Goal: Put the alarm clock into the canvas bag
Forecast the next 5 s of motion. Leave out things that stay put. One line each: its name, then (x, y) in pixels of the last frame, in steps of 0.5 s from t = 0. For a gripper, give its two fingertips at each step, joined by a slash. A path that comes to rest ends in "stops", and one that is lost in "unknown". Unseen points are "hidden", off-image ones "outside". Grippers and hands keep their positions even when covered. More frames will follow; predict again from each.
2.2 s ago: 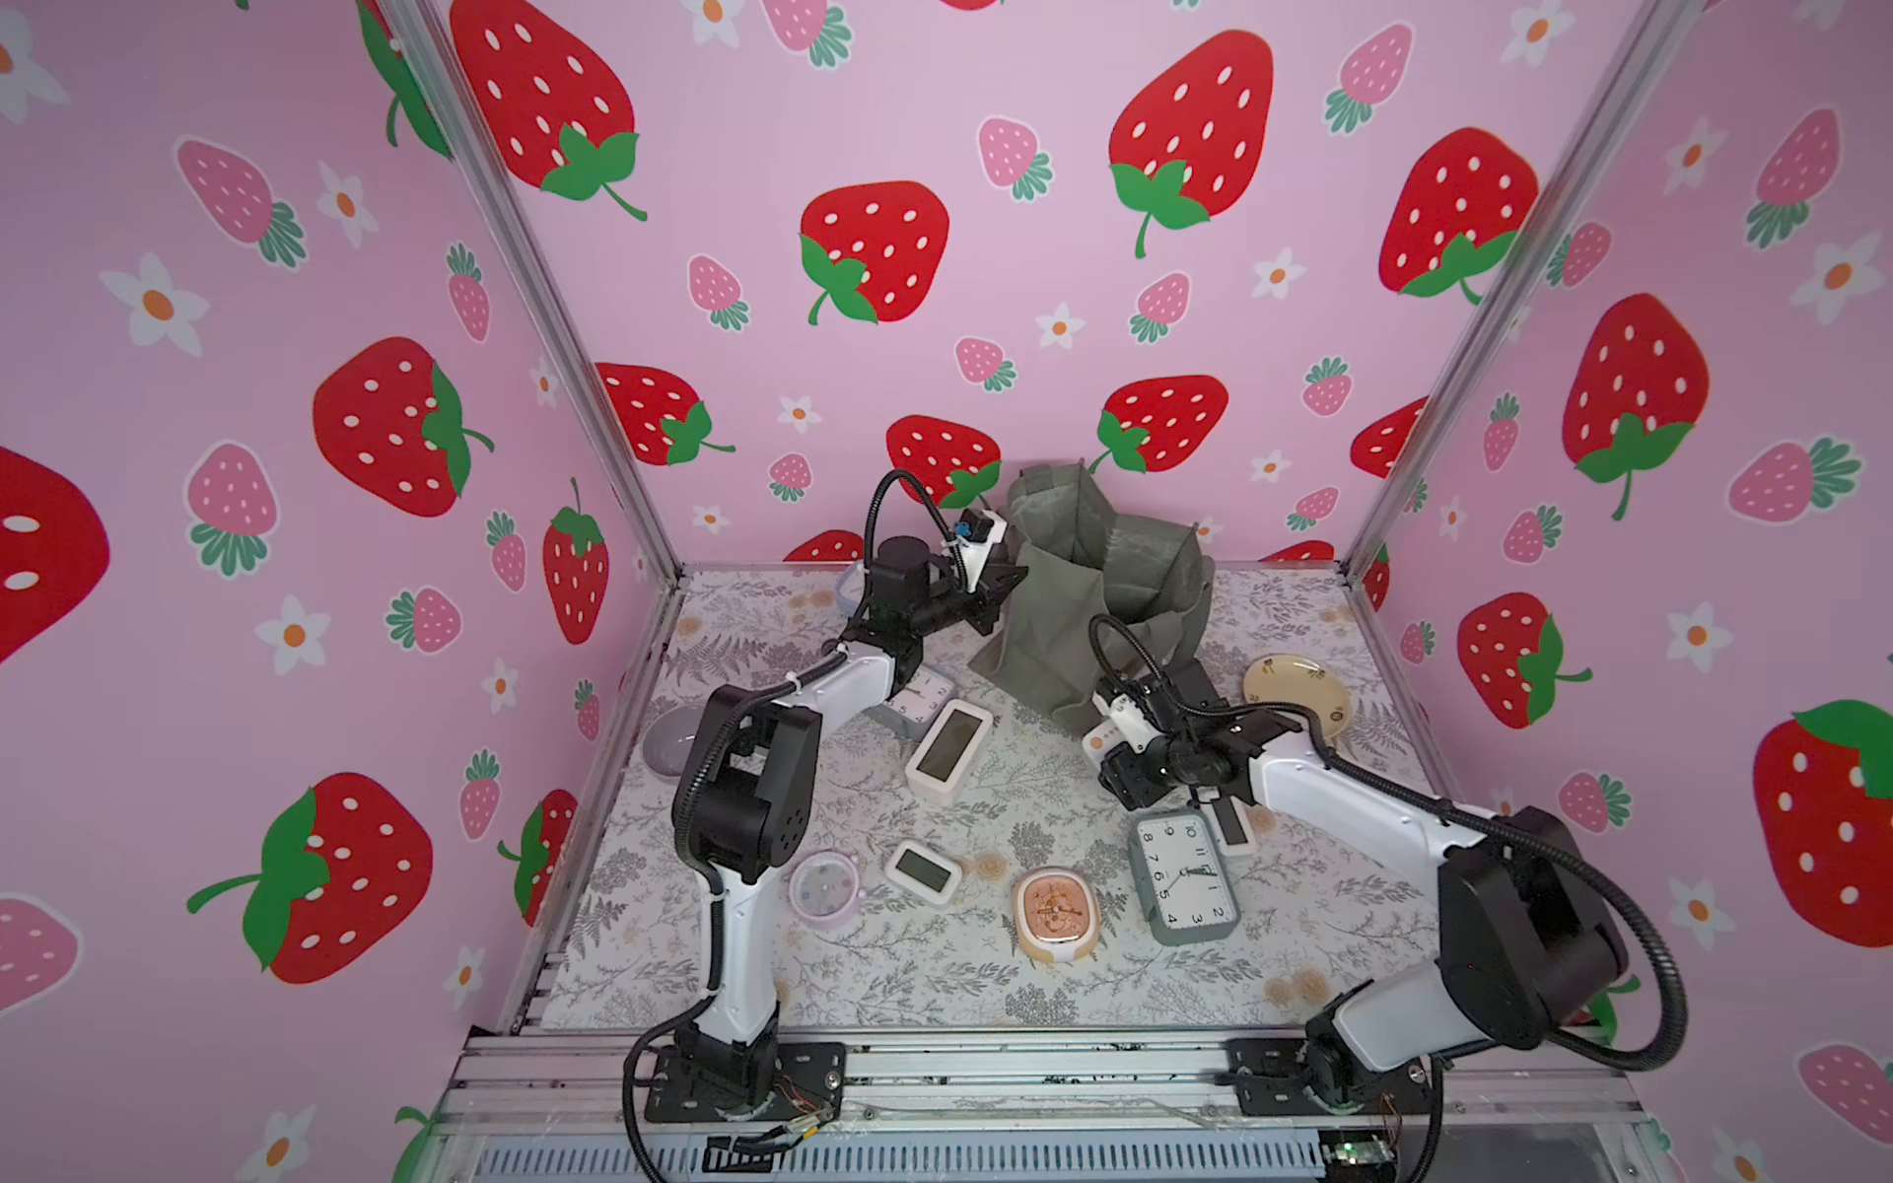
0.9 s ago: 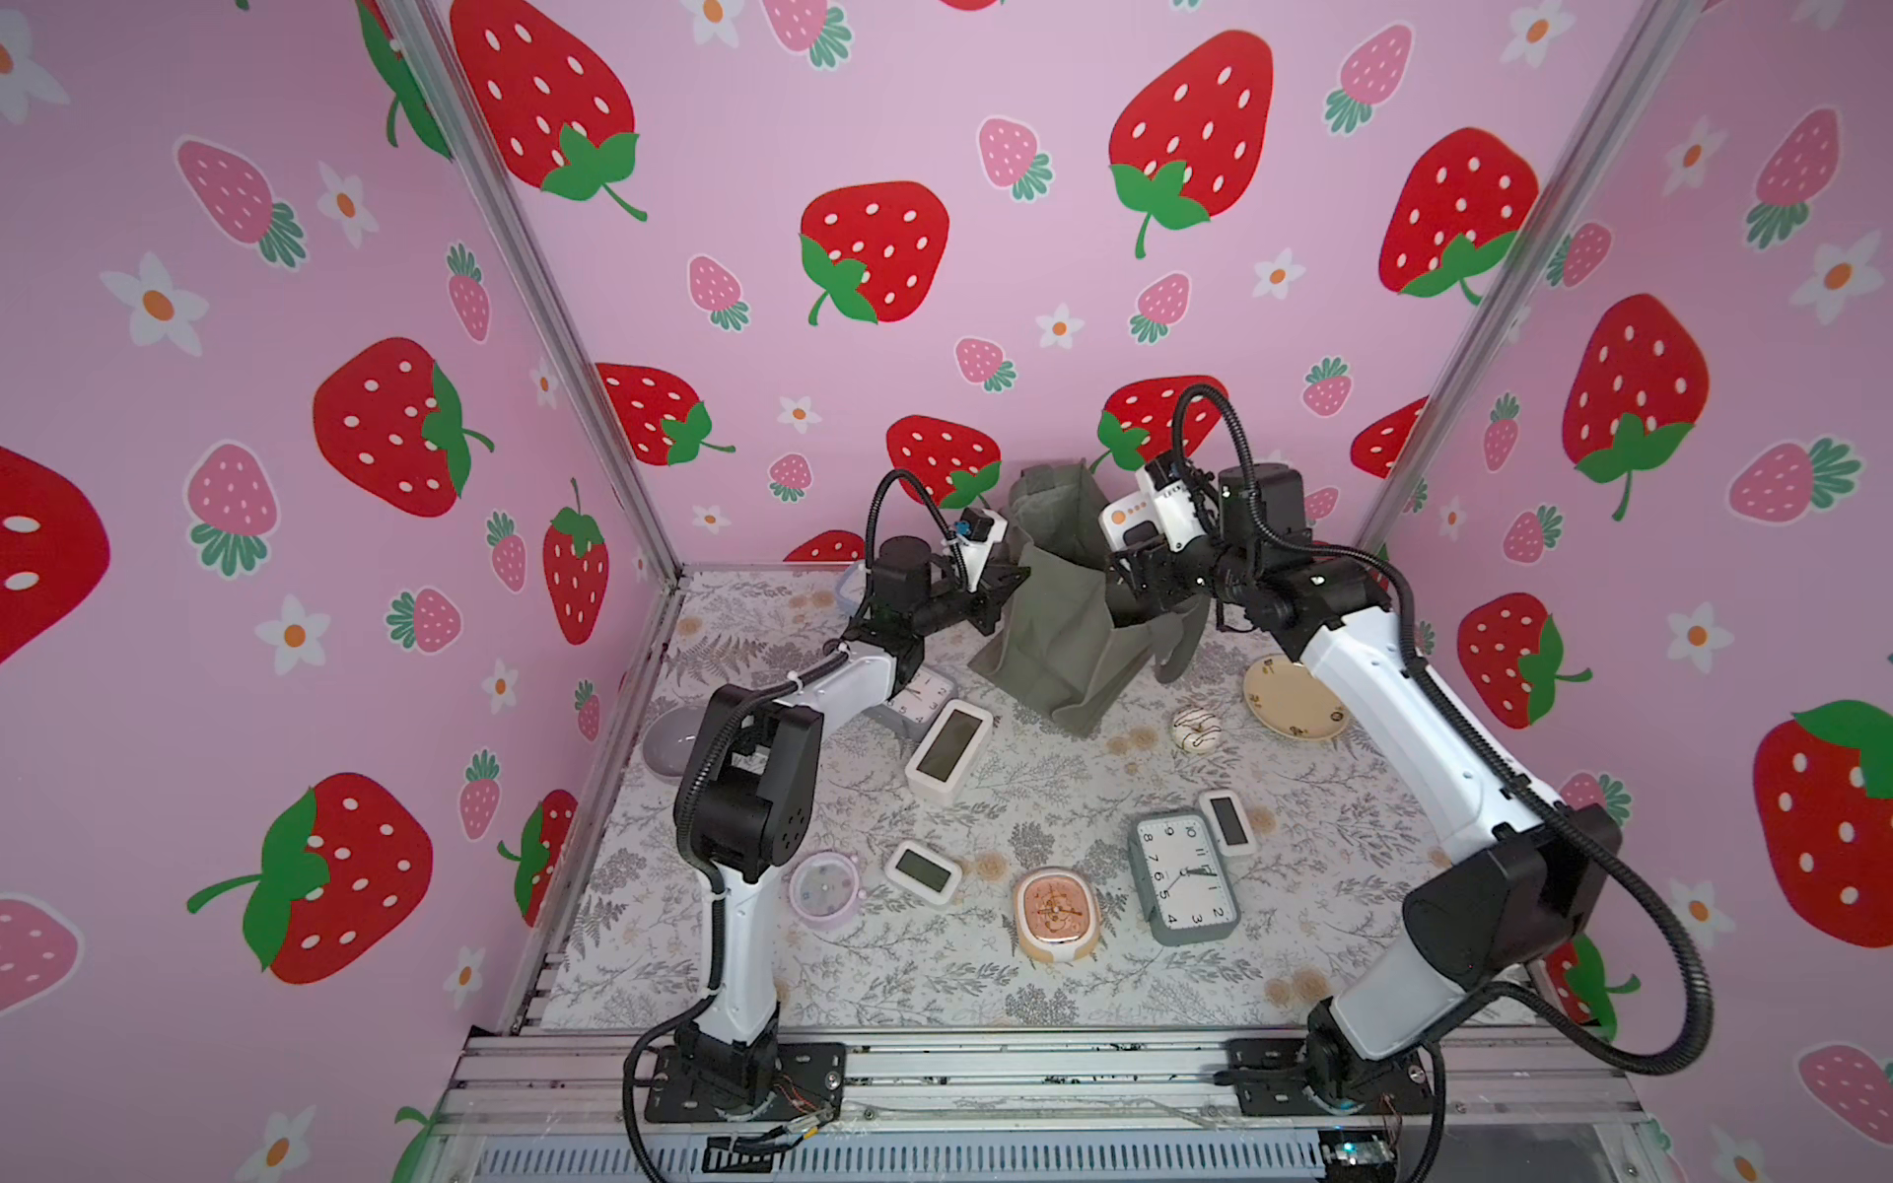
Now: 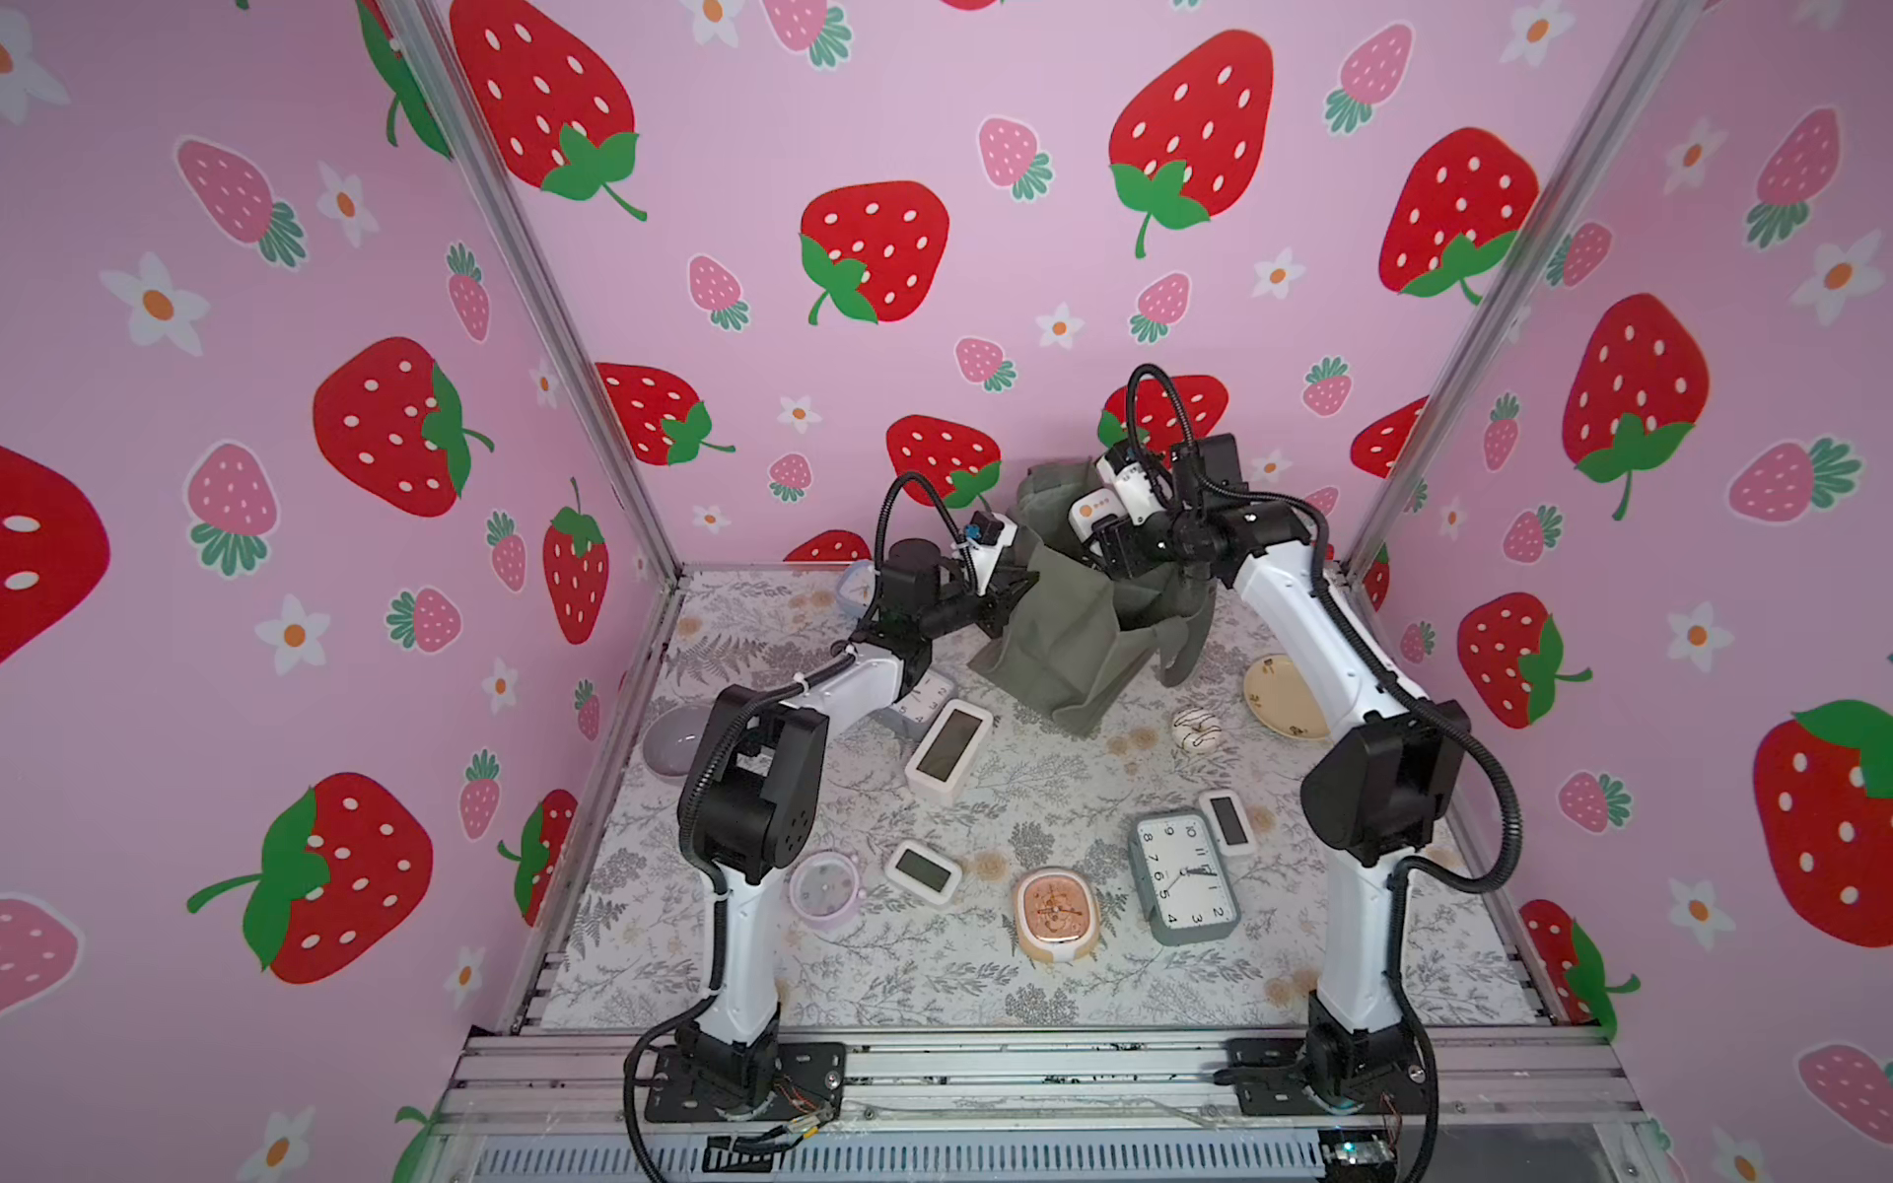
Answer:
olive green canvas bag: (1094, 597) (1094, 597) (1090, 597) (1088, 597) (1100, 605) (1119, 618) stops
robot's right gripper: (1087, 547)/(1126, 528) (1087, 562)/(1123, 545) (1080, 606)/(1112, 585) (1077, 624)/(1118, 596) (1088, 592)/(1143, 562) (1126, 608)/(1190, 578) (1149, 660)/(1216, 635) (1166, 694)/(1234, 675) (1201, 758)/(1267, 754) (1176, 784)/(1247, 783) (1173, 818)/(1246, 815)

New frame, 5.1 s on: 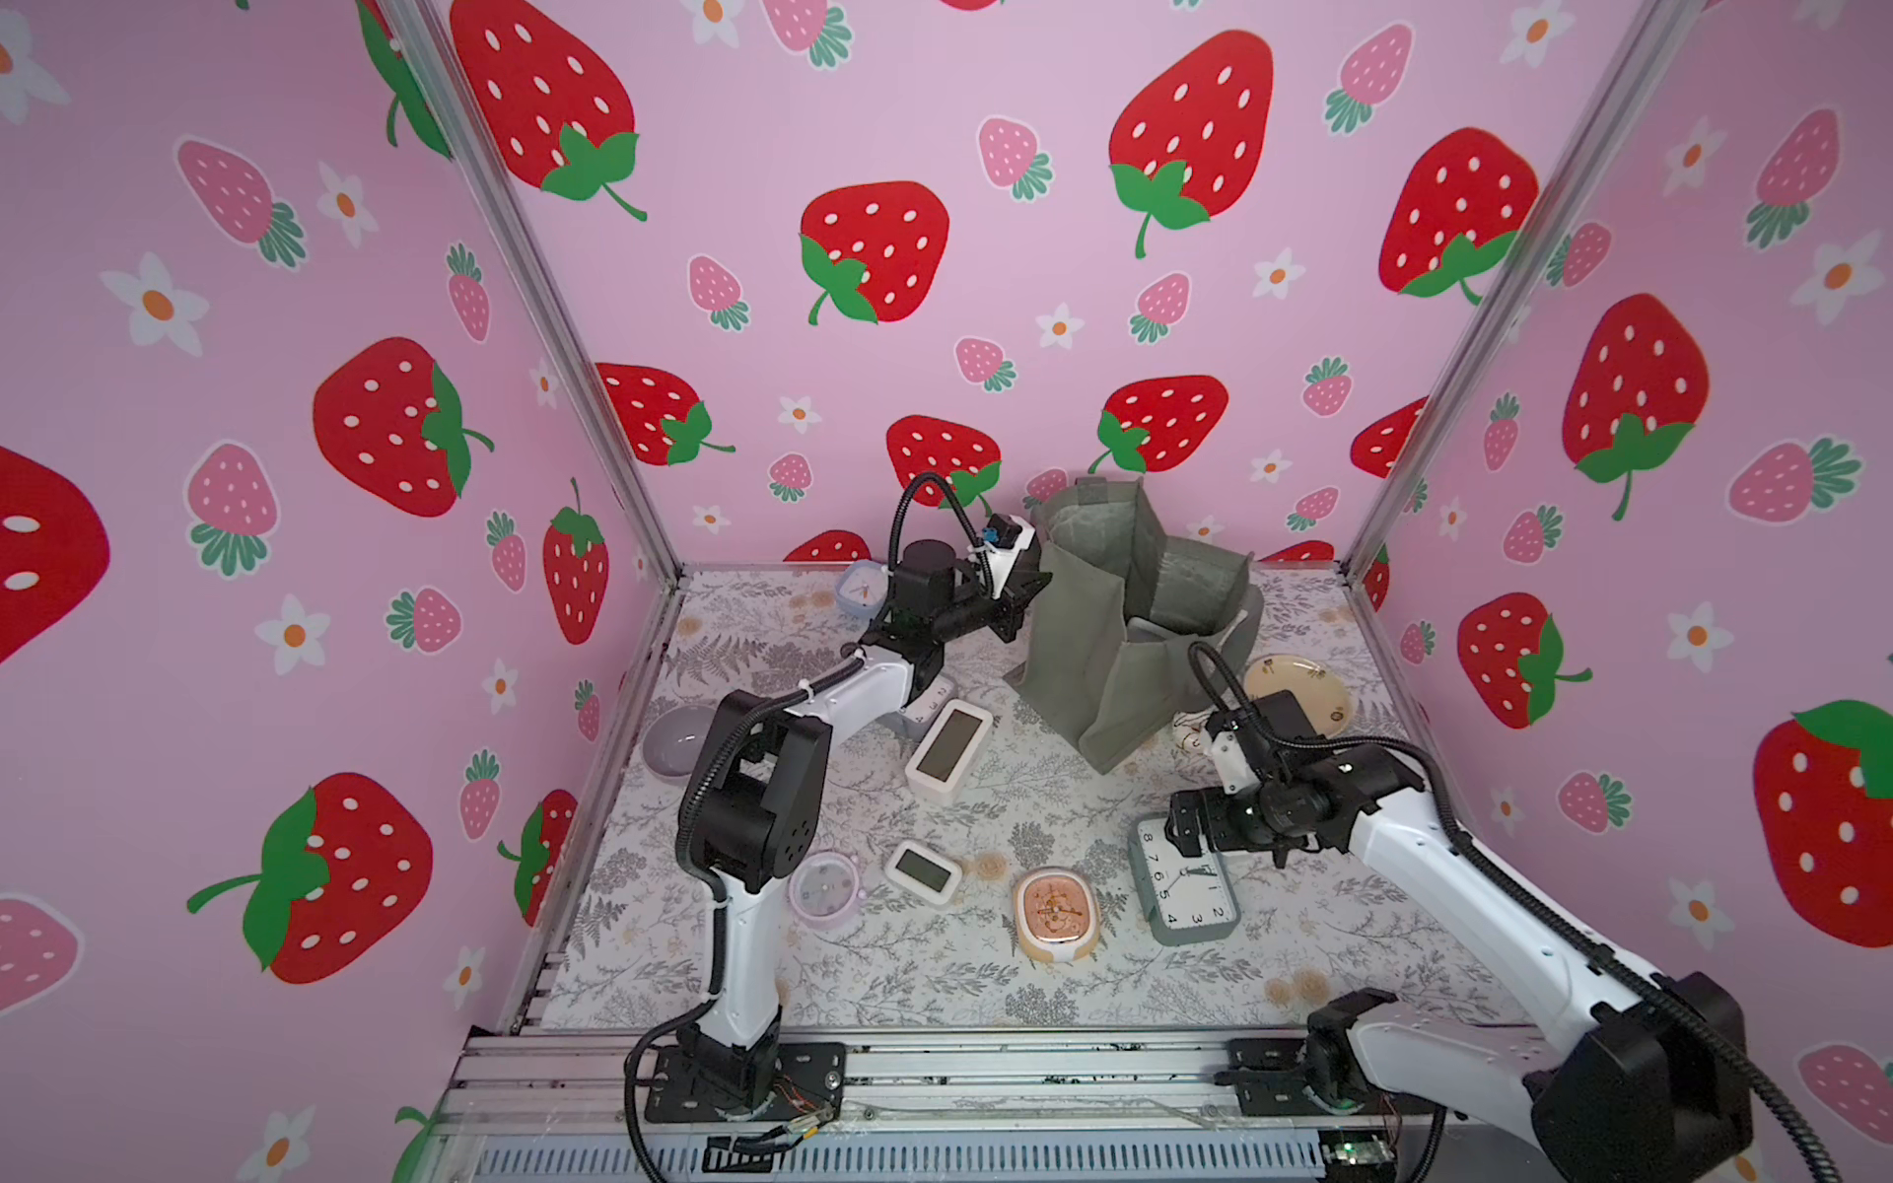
small white digital clock: hidden hidden (1227, 822) (1227, 821) (1224, 816) (1223, 811) (1235, 784) (1247, 691) (1204, 590) (1163, 556) (1127, 556)
robot's right gripper: (1169, 834)/(1242, 830) (1172, 869)/(1249, 868) (1224, 829)/(1291, 841) (1214, 835)/(1282, 844) (1205, 836)/(1275, 841) (1204, 834)/(1252, 837) (1214, 814)/(1255, 820) (1241, 684)/(1285, 693) (1186, 597)/(1224, 603) (1153, 550)/(1190, 553) (1111, 578)/(1147, 571)

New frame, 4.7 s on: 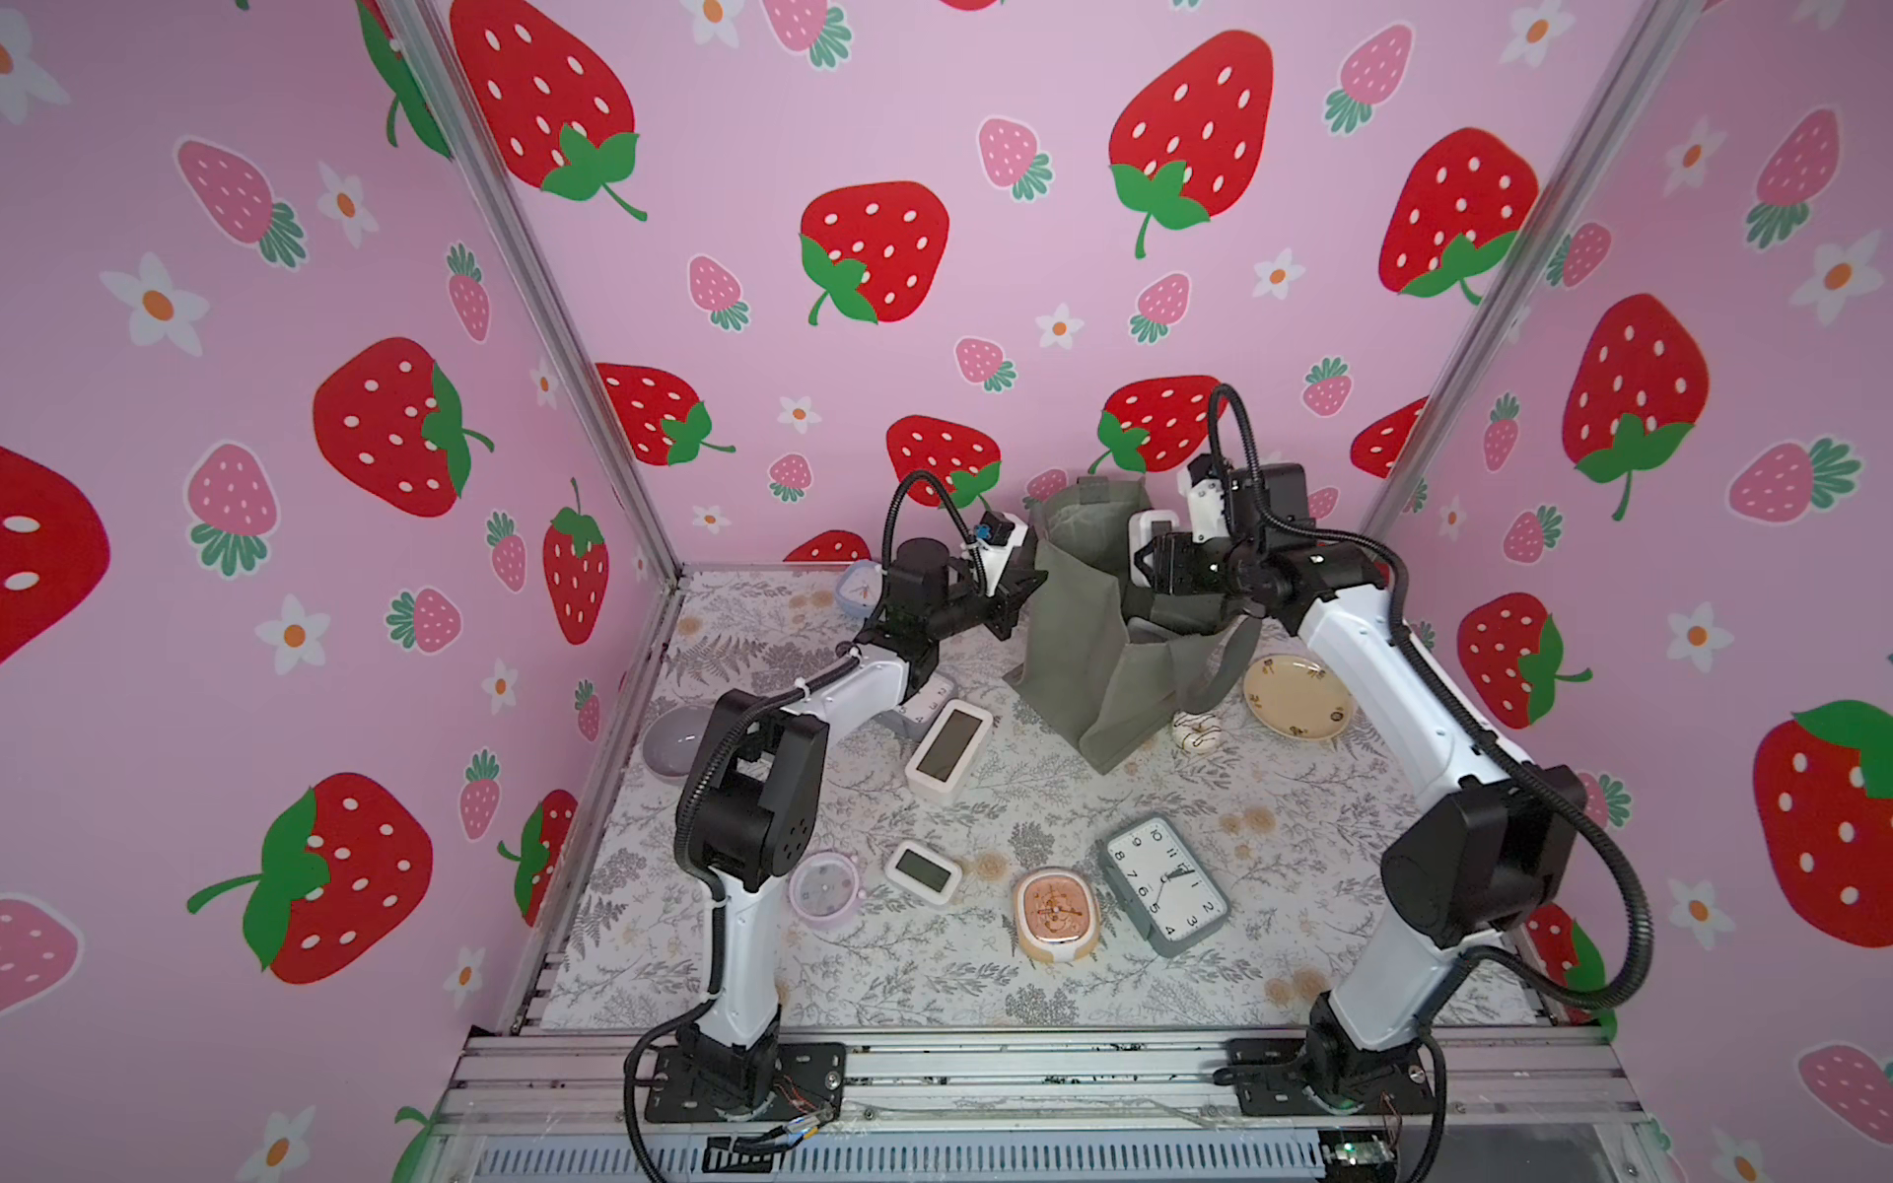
large white rectangular digital clock: (950, 745) (950, 745) (950, 745) (950, 745) (950, 745) (950, 745) (950, 745) (950, 745) (950, 745) (950, 745) (959, 696)
robot's left gripper: (1046, 573)/(1048, 574) (1046, 573)/(1048, 575) (1046, 573)/(1048, 575) (1046, 572)/(1048, 573) (1033, 563)/(1060, 588) (956, 560)/(1016, 592) (895, 756)/(960, 771) (896, 762)/(962, 780) (910, 749)/(969, 767) (920, 751)/(968, 767) (924, 724)/(970, 744)
robot's right gripper: (1136, 559)/(1173, 558) (1106, 587)/(1142, 579) (1101, 607)/(1140, 596) (1090, 603)/(1152, 587) (1129, 604)/(1200, 582) (1134, 638)/(1203, 622) (1139, 671)/(1200, 648) (1142, 688)/(1204, 663) stops

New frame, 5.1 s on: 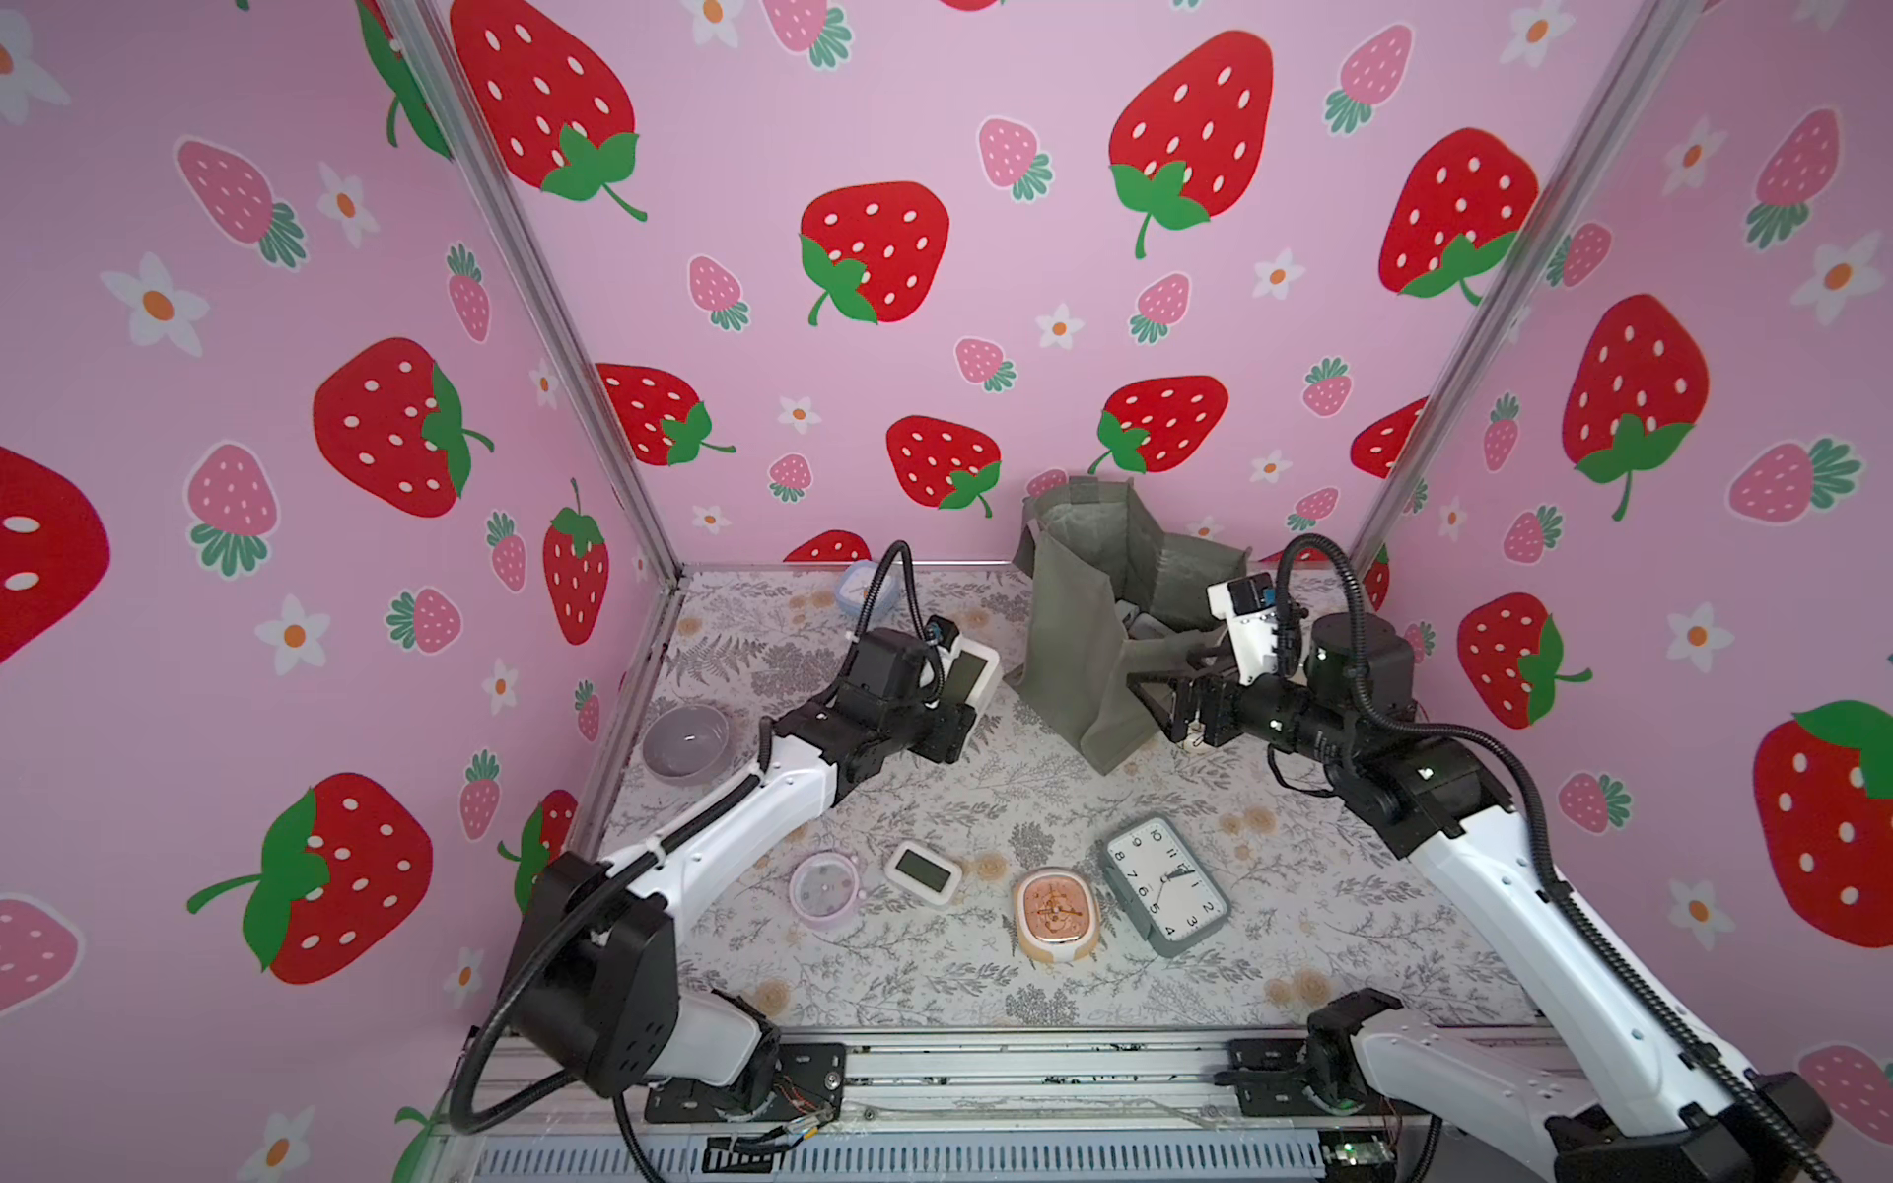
large white rectangular digital clock: (961, 686) (988, 649) (1014, 655) (1051, 638) (1114, 578) (1176, 518) (1168, 533) (1148, 549) (1128, 565) stops
robot's left gripper: (925, 696)/(972, 718) (953, 636)/(997, 676) (985, 644)/(1021, 692) (998, 643)/(1035, 696) (968, 618)/(1026, 679) (962, 626)/(1020, 681) (971, 617)/(1027, 665) (985, 590)/(1033, 630) (1001, 565)/(1032, 597) (1026, 556)/(1044, 581) (1030, 565)/(1041, 578)
robot's right gripper: (1130, 677)/(1188, 656) (1092, 629)/(1124, 626) (1069, 627)/(1089, 634) (1066, 631)/(1080, 637) (1155, 566)/(1170, 576) (1228, 484)/(1253, 492) (1159, 546)/(1184, 551) (1123, 550)/(1149, 553) stops

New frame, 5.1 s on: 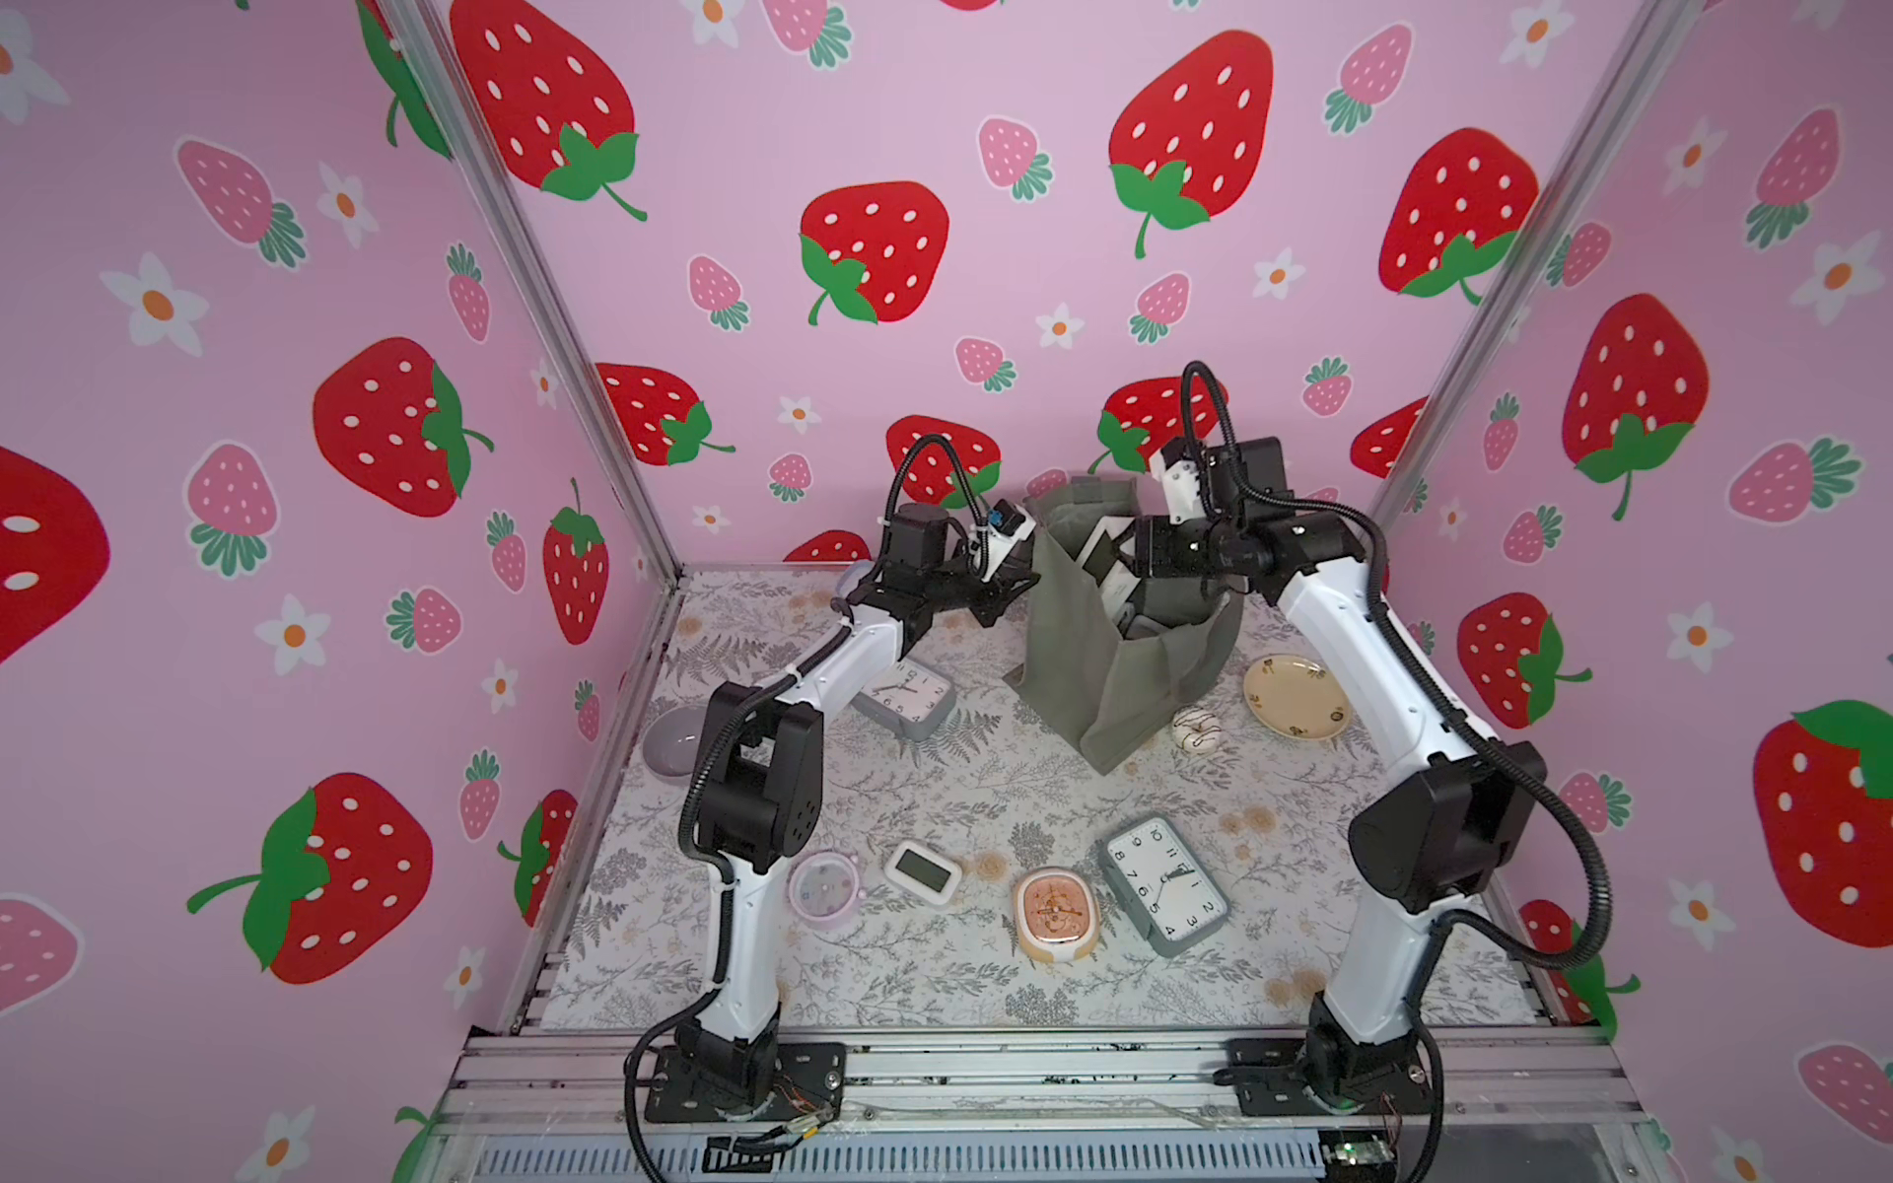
large white rectangular digital clock: (1115, 562) (1119, 577) (1123, 593) stops
robot's left gripper: (1032, 568)/(1040, 578) (1037, 573)/(1038, 574) (1026, 576)/(1027, 577) (1026, 575)/(1027, 576) (1004, 551)/(1032, 577) (891, 590)/(957, 590) (850, 709)/(916, 692) (828, 778)/(897, 764) (790, 795)/(858, 773) (790, 807)/(856, 787) (795, 811)/(861, 790)
robot's right gripper: (1112, 547)/(1144, 546) (1108, 563)/(1139, 561) (1121, 555)/(1154, 554) (1124, 569)/(1190, 566) (1158, 545)/(1233, 544) (1154, 590)/(1225, 588) (1066, 682)/(1116, 646) (968, 855)/(1006, 793) (931, 909)/(968, 847) (925, 904)/(954, 857) (932, 887)/(954, 850)

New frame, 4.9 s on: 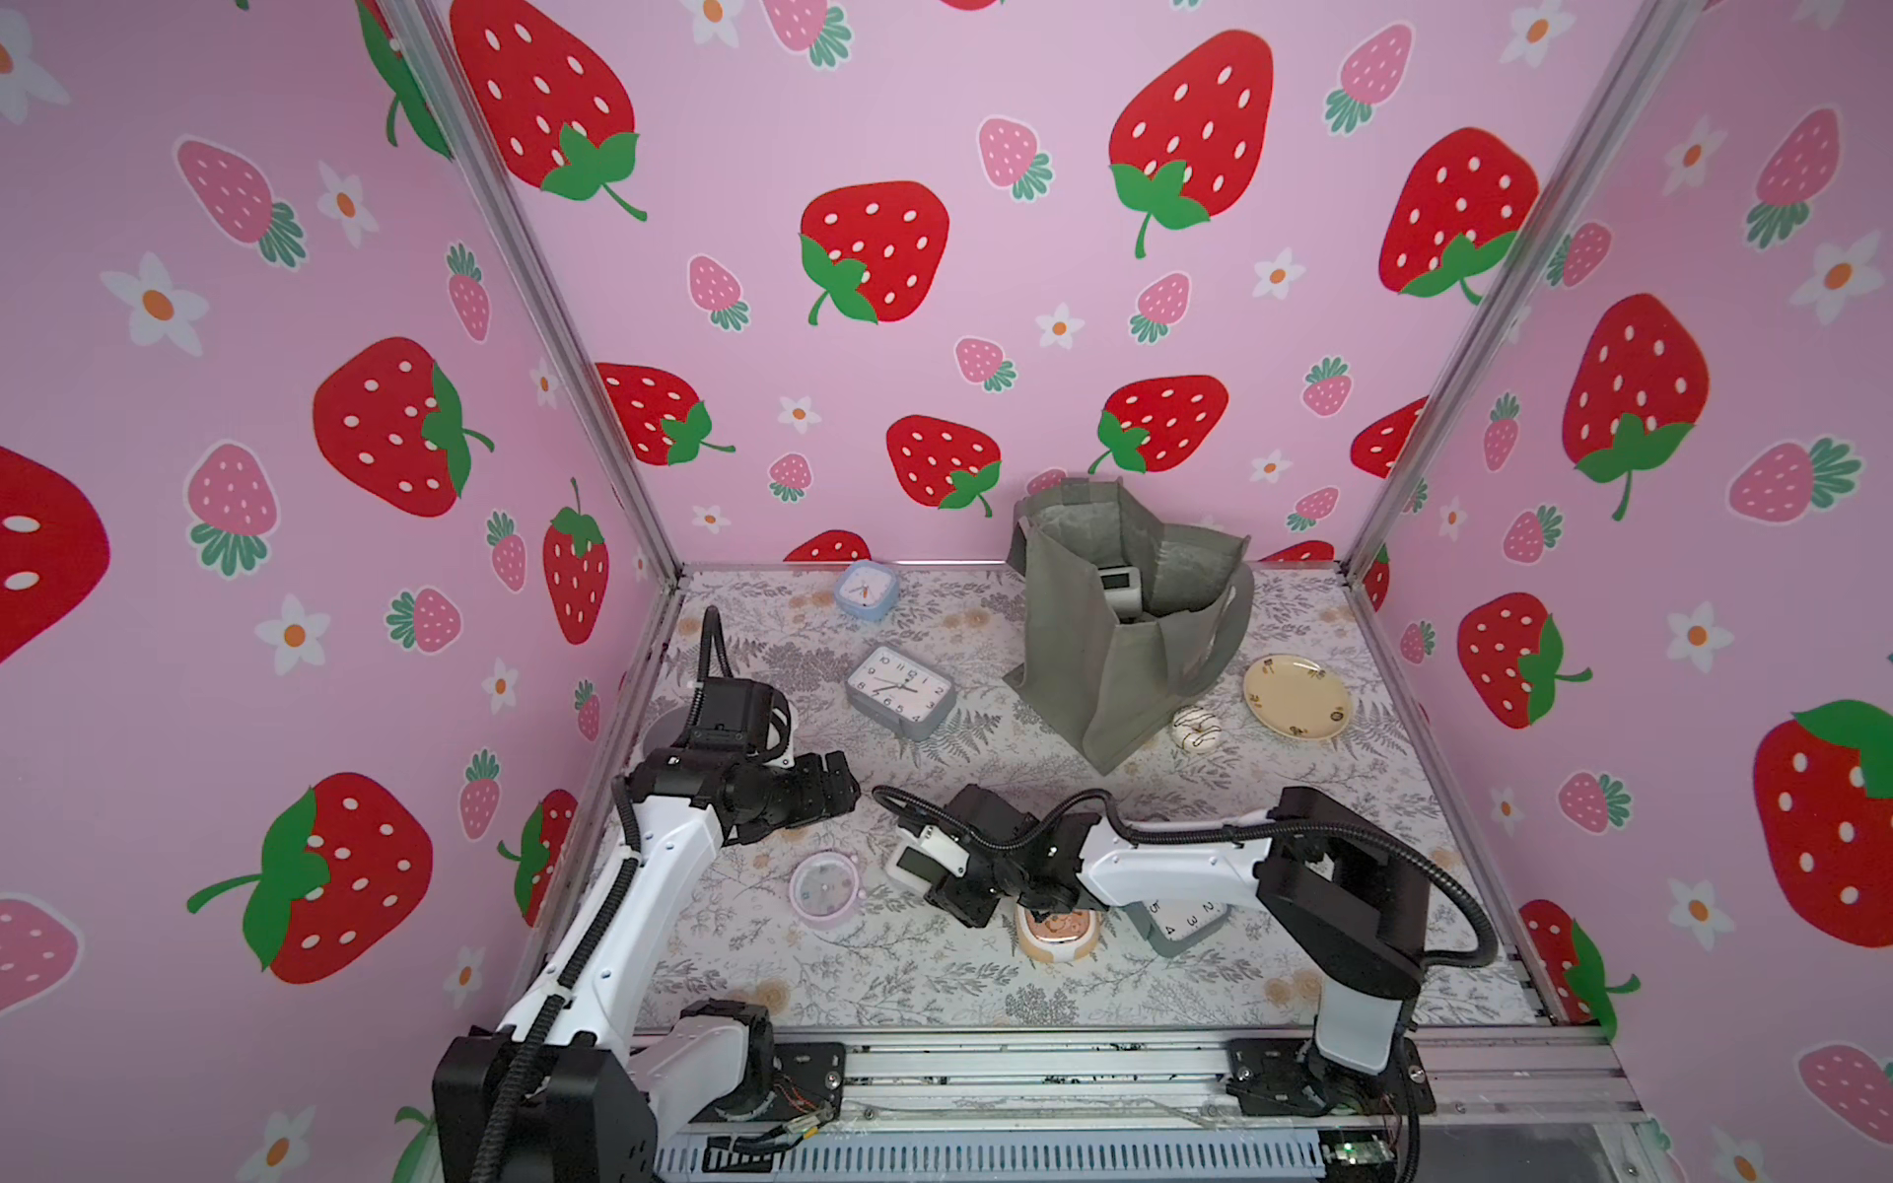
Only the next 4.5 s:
small white digital clock: (923, 872) (1004, 732) (1092, 582) (1121, 529) (1106, 550) hidden hidden hidden hidden hidden
robot's left gripper: (791, 813)/(857, 792) (839, 749)/(896, 729) (941, 651)/(990, 646) (972, 620)/(1018, 616) (986, 610)/(1031, 606) (990, 615)/(1034, 611) (966, 654)/(1013, 651) (947, 727)/(995, 721) (956, 852)/(1003, 838) (984, 901)/(1029, 884)
robot's right gripper: (929, 897)/(950, 861) (982, 761)/(1014, 727) (1135, 533)/(1179, 522) (1110, 550)/(1148, 540) (1103, 589)/(1137, 575) (1090, 612)/(1149, 587) (1143, 535)/(1219, 514) (1148, 693)/(1201, 678) (1123, 839)/(1158, 841) (1098, 918)/(1133, 923)

